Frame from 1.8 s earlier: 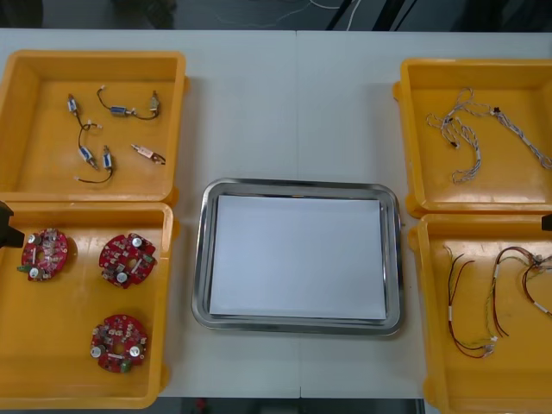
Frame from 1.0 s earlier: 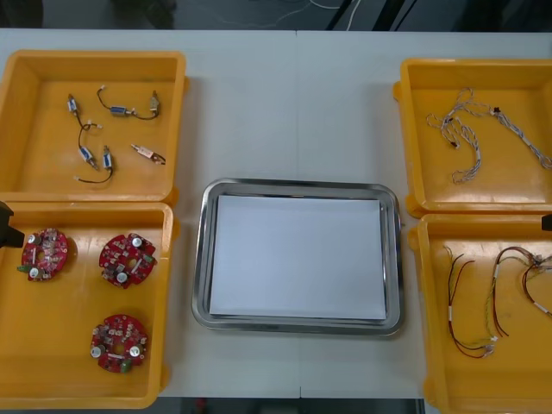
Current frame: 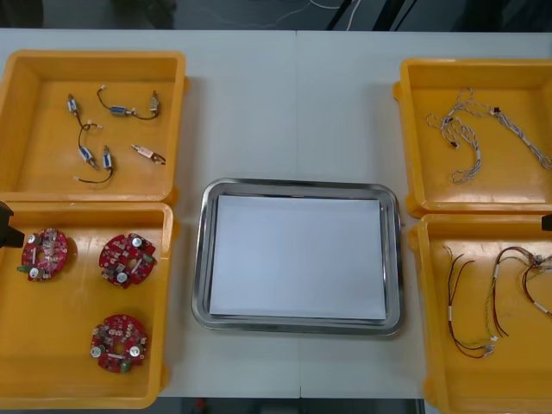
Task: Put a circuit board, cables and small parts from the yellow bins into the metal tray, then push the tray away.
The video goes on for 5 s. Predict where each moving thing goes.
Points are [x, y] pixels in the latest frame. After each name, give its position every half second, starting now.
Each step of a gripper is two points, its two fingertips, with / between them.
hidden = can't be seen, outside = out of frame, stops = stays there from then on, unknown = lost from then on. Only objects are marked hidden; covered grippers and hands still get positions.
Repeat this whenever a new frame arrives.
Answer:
robot's left gripper: [19, 243]/outside [19, 243]/outside [19, 243]/outside [19, 243]/outside [19, 243]/outside [19, 243]/outside [19, 243]/outside [21, 244]/outside [32, 259]/outside [48, 290]/[15, 290] [61, 315]/[30, 313]
robot's right gripper: [542, 225]/outside [542, 225]/outside [542, 225]/outside [542, 225]/outside [542, 225]/outside [542, 225]/outside [542, 225]/outside [549, 224]/outside [542, 233]/outside [546, 244]/outside [549, 272]/outside

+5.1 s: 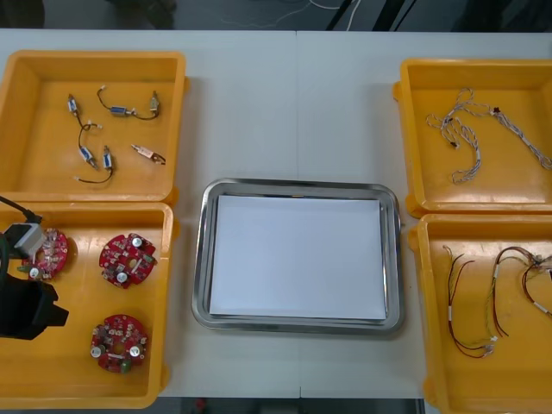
red, black and yellow cable: [539, 289] [539, 289] [539, 289] [539, 289] [539, 289] [539, 289] [539, 289] [539, 289] [541, 289] [542, 288] [549, 279]
robot's left gripper: [64, 319]/[33, 316] [81, 326]/[53, 321] [89, 336]/[62, 331] [97, 341]/[71, 334] [105, 355]/[79, 348] [104, 353]/[78, 348] [109, 358]/[83, 353] [107, 357]/[81, 351] [110, 349]/[84, 344] [100, 348]/[93, 346] [102, 346]/[94, 345]
robot's right gripper: [550, 277]/outside outside outside [550, 307]/outside [528, 321]/[550, 307] [525, 311]/[547, 296] [521, 312]/[542, 298] [522, 313]/[544, 300] [526, 310]/[538, 302] [532, 303]/[533, 302] [550, 296]/outside

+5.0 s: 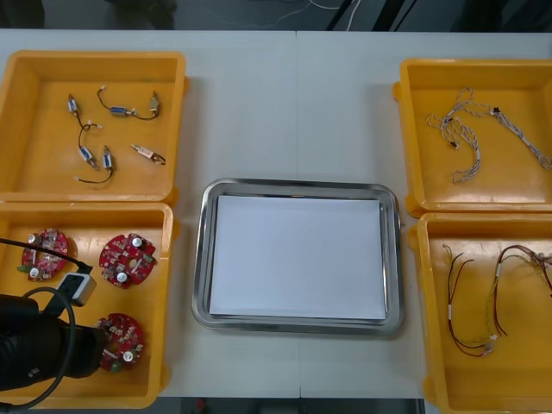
round red circuit board: [118, 342] [105, 328] [89, 314] [81, 311] stops
red, black and yellow cable: [549, 279] hidden hidden [546, 227] [523, 239] [489, 246] [468, 242] stops
robot's left gripper: [102, 346]/[94, 345] [88, 332]/[80, 331] [71, 319]/[63, 318] [62, 316]/[54, 316] [69, 317]/[49, 317] [70, 313]/[41, 314] [43, 292]/[14, 288] [70, 282]/[42, 275] [76, 304]/[50, 298] [77, 308]/[50, 301] [90, 324]/[64, 315]
robot's right gripper: [550, 296]/outside outside outside outside [515, 241]/[515, 240] [477, 240]/[477, 240] [454, 239]/[454, 238] stops

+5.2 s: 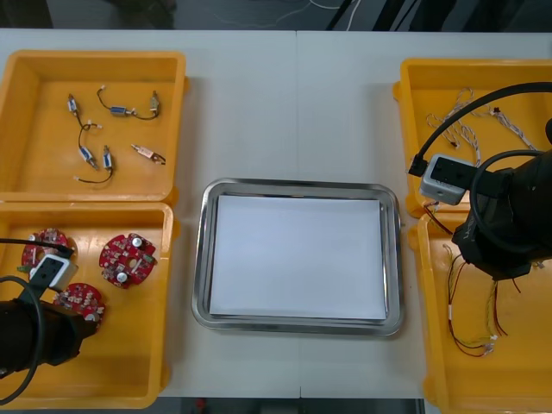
round red circuit board: [78, 310] [78, 310] [78, 310] [78, 310] [78, 311] [82, 311] [87, 309] [78, 304] [55, 284] [59, 268] [109, 251]
robot's left gripper: [95, 326]/[70, 316] [102, 337]/[77, 327] [100, 339]/[76, 329] [101, 347]/[77, 337] [103, 340]/[79, 330] [96, 337]/[87, 334] [95, 335]/[92, 333] [84, 332]/[81, 331] [53, 316]/[49, 314] [52, 299]/[47, 297] [106, 284]/[102, 281]

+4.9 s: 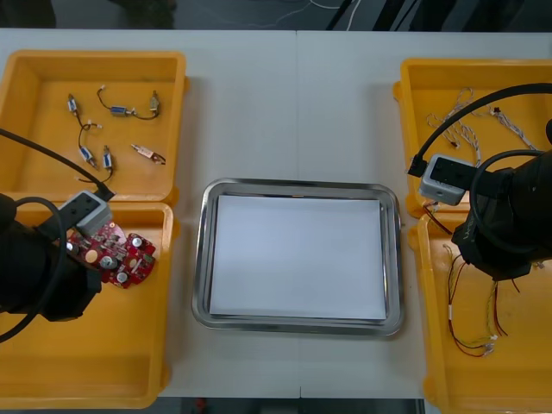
round red circuit board: [96, 252] [164, 248] [223, 248] [248, 264] [252, 274] stops
red, black and yellow cable: [467, 243] [467, 243] [467, 243] [467, 243] [467, 243] [467, 243] [457, 244] hidden hidden hidden [345, 268]
robot's left gripper: [92, 284]/[88, 281] [164, 281]/[161, 278] [227, 273]/[223, 270] [253, 294]/[250, 292] [257, 306]/[254, 303] [268, 310]/[243, 295] [260, 288]/[233, 275] [198, 246]/[167, 240] [139, 210]/[106, 214] [99, 198]/[65, 199] [76, 192]/[42, 193]
robot's right gripper: [455, 239]/[455, 238] [455, 239]/[455, 238] [455, 239]/[456, 238] [455, 239]/[456, 238] [455, 239]/[456, 238] [455, 239]/[456, 238] [446, 239]/[446, 239] [393, 243]/[393, 242] [343, 249]/[343, 248] [336, 262]/[336, 261] [331, 280]/[331, 279]

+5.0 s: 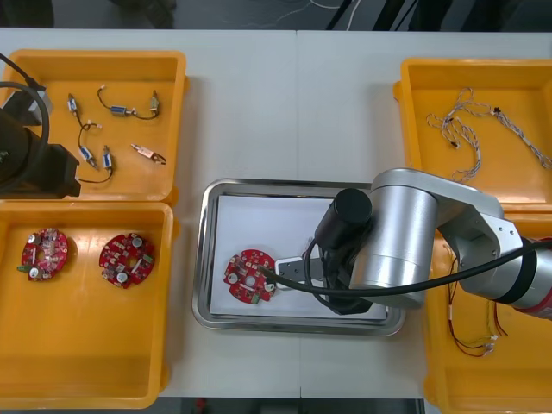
small blue solenoid with wire: [87, 150] [87, 150] [87, 150] [87, 150] [87, 150] [87, 150] [87, 150] [87, 150] [82, 149] [70, 144] [62, 134]
robot's left gripper: [76, 192]/[42, 193] [64, 159]/[31, 165] [76, 138]/[47, 147] [77, 134]/[52, 146] [84, 136]/[60, 148] [89, 144]/[65, 154] [98, 150]/[74, 159] [93, 155]/[81, 159] [90, 158]/[82, 161] [78, 154]/[69, 157] [68, 137]/[58, 139]
robot's right gripper: [331, 280]/[331, 279] [328, 286]/[327, 285] [330, 299]/[328, 279] [325, 296]/[322, 267] [337, 267]/[338, 235] [371, 188]/[383, 159] [419, 144]/[441, 120] [480, 123]/[508, 108] [497, 134]/[525, 125] [492, 130]/[519, 123] [483, 120]/[510, 116]

